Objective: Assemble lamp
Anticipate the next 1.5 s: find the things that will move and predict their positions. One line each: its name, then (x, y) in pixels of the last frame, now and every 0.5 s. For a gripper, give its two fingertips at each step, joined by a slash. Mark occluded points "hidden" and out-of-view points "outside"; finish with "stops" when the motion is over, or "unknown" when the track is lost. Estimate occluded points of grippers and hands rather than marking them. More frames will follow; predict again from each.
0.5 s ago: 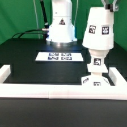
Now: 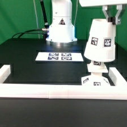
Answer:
white lamp shade: (101, 41) (100, 48) (99, 52) (99, 56)
gripper: (112, 22)/(114, 22) (111, 31)/(113, 31) (103, 30)/(122, 32) (100, 16)/(122, 16)

